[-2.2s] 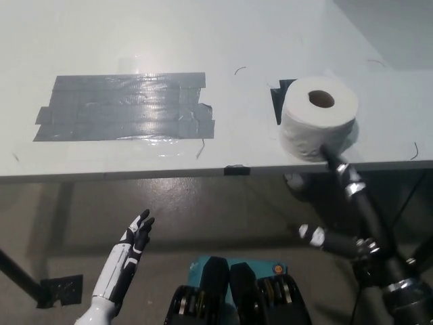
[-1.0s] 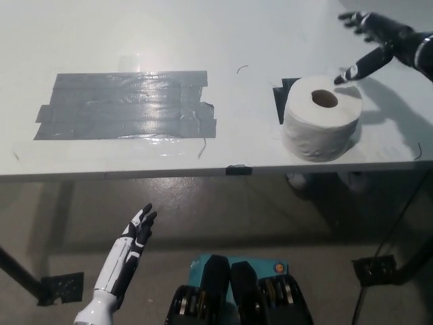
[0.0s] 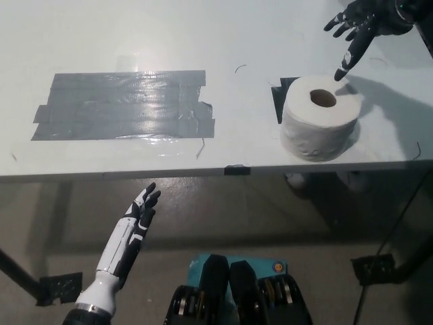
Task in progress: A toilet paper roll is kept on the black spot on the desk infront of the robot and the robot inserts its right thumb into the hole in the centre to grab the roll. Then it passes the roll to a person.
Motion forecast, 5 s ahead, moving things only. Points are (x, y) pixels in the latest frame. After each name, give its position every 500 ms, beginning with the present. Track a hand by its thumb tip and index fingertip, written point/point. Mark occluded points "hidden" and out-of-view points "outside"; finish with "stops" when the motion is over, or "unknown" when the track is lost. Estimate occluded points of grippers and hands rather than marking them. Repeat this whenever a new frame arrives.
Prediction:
white toilet paper roll: (320, 118) (320, 118) (320, 118) (320, 118) (320, 118) (320, 118) (320, 118) (321, 120) (323, 122) (322, 116) (321, 107)
left robot hand: (154, 209)/(154, 183) (154, 207)/(155, 180) (155, 206)/(156, 179) (155, 205)/(156, 179) (155, 204)/(156, 178) (155, 203)/(156, 176) (156, 199)/(158, 174) (158, 196)/(160, 170) (158, 194)/(160, 169) (158, 191)/(160, 165) (159, 188)/(161, 163)
right robot hand: (336, 79)/(325, 29) (329, 85)/(316, 35) (329, 95)/(315, 46) (333, 100)/(317, 56) (323, 100)/(311, 52) (323, 98)/(310, 47) (325, 105)/(310, 57) (326, 108)/(306, 69) (327, 109)/(311, 81) (327, 103)/(321, 77) (332, 104)/(334, 79)

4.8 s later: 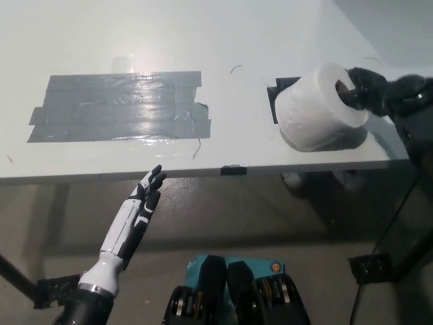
white toilet paper roll: (321, 108) (321, 107) (317, 122) (326, 111) (334, 81) (324, 46) (288, 46) (260, 69) (249, 49) (238, 34) hidden
left robot hand: (158, 191)/(160, 165) (161, 185)/(162, 160) (162, 179)/(164, 155) (163, 177)/(165, 152) (164, 169)/(166, 144) (166, 160)/(168, 134) (166, 157)/(168, 131) (167, 158)/(168, 131) (168, 158)/(170, 132) (170, 159)/(171, 133) (171, 160)/(170, 135)
right robot hand: (334, 99)/(335, 73) (330, 111)/(332, 88) (325, 128)/(336, 104) (333, 118)/(344, 96) (339, 93)/(347, 79) (330, 61)/(337, 49) (299, 57)/(308, 37) (275, 76)/(288, 50) (261, 51)/(284, 22) (259, 45)/(289, 0) (287, 85)/(318, 0)
human hand: outside outside outside outside outside (212, 69)/(235, 125) (206, 60)/(226, 127) (210, 39)/(224, 115) (208, 28)/(220, 98) (196, 14)/(211, 80) outside

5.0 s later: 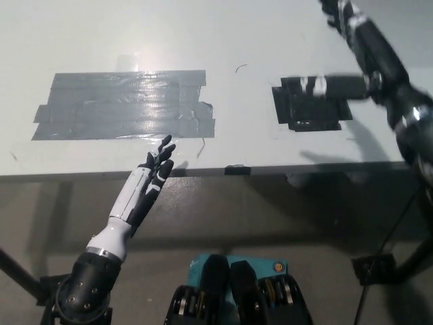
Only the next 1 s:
left robot hand: (171, 160)/(170, 135) (166, 160)/(168, 135) (160, 196)/(162, 172)
right robot hand: (287, 85)/(318, 0) (290, 183)/(333, 120) (288, 227)/(315, 160)

